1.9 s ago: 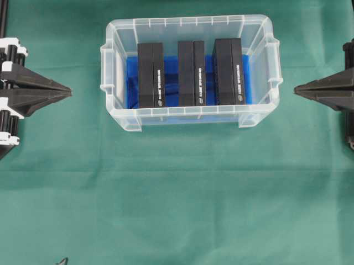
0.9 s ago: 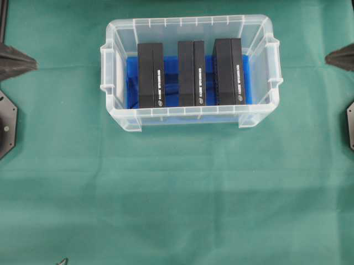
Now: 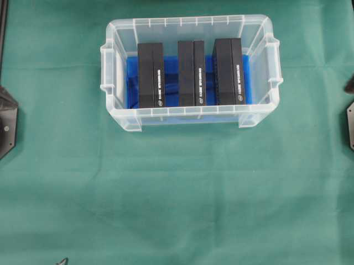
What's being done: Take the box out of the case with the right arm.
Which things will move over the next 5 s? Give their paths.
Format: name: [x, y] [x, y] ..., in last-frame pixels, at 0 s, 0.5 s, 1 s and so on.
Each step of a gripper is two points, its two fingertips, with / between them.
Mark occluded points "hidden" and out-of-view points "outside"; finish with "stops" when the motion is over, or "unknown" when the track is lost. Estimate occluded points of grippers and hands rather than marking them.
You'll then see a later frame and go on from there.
robot's left gripper: [12, 118]/[11, 122] [1, 123]/[0, 127] [1, 124]/[1, 128] [2, 124]/[1, 128] [2, 124]/[1, 128] [2, 124]/[1, 128] [2, 124]/[2, 128] [2, 124]/[2, 128] [0, 124]/outside stops
robot's right gripper: [349, 94]/[349, 92] outside outside outside outside outside [336, 42]/outside [327, 40]/outside [246, 37]/[292, 35] [183, 46]/[228, 40] [171, 47]/[216, 42]

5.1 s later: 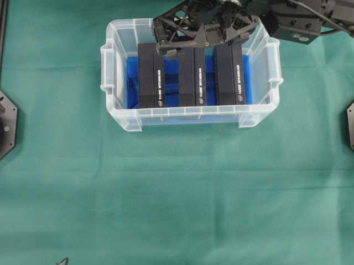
black box: [191, 75] [191, 75] [191, 75] [191, 75] [191, 75] [191, 75] [191, 75] [191, 75] [192, 72] [193, 69] [194, 63]
robot's right gripper: [171, 47]/[216, 42] [170, 48]/[215, 42] [171, 48]/[215, 42] [171, 48]/[215, 42] [170, 48]/[215, 42] [167, 59]/[209, 53] [171, 68]/[210, 62] [171, 79]/[208, 74] [176, 83]/[202, 82] [177, 82]/[204, 81] [177, 53]/[207, 51]

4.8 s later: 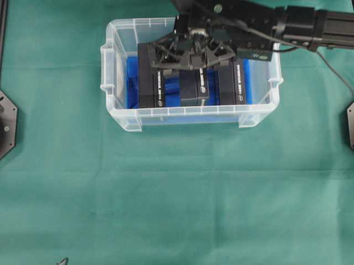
black box: [194, 67] [195, 56] [196, 45] [196, 35] [197, 36] [198, 36] [198, 37] [199, 38] [200, 40] [201, 82] [205, 131]
robot's right gripper: [177, 69]/[205, 67] [174, 27]/[208, 26] [173, 19]/[209, 18] [177, 20]/[213, 19] [178, 20]/[213, 19] [177, 20]/[213, 20] [178, 21]/[214, 20] [177, 21]/[213, 20] [178, 22]/[214, 21] [178, 68]/[215, 68] [184, 128]/[222, 130]

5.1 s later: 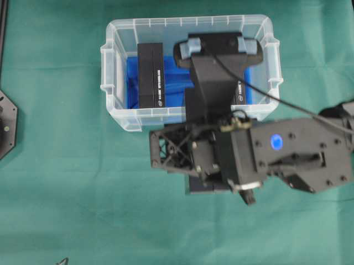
black box: [206, 140] [209, 143] [207, 148] [199, 169] [200, 180] [203, 182] stops
robot's right gripper: [185, 137]/[224, 138] [189, 141]/[227, 142] [188, 144]/[226, 145] [185, 166]/[217, 168] [187, 176]/[216, 178] [188, 179]/[219, 180] [184, 179]/[223, 180] [187, 171]/[229, 173] [193, 153]/[239, 155] [221, 146]/[267, 145] [288, 132]/[333, 131]

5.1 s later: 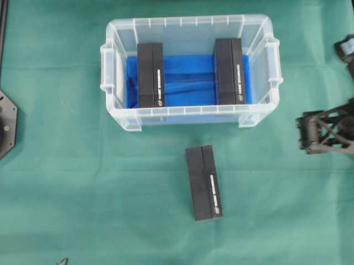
robot's right gripper: [301, 129]/[345, 129] [308, 110]/[352, 109] [310, 61]/[353, 59] [312, 57]/outside [312, 57]/outside [300, 54]/[343, 53] [236, 52]/[279, 50] [160, 56]/[203, 53] [128, 60]/[170, 57] [127, 63]/[170, 59] [127, 63]/[170, 59]

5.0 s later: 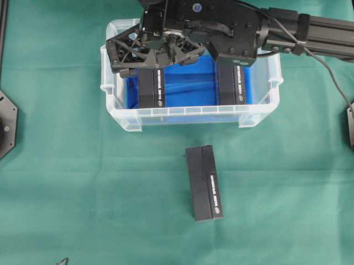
black box: [151, 76] [151, 76] [151, 76] [151, 76] [151, 76] [151, 76] [151, 76] [153, 76] [155, 76] [156, 74] [154, 66]
robot's right gripper: [127, 63]/[170, 59] [127, 63]/[170, 59] [126, 62]/[169, 59] [127, 62]/[169, 59] [130, 72]/[170, 68] [131, 81]/[168, 77] [131, 81]/[168, 78] [137, 82]/[166, 81] [138, 82]/[165, 80] [139, 73]/[168, 72] [132, 45]/[166, 44]

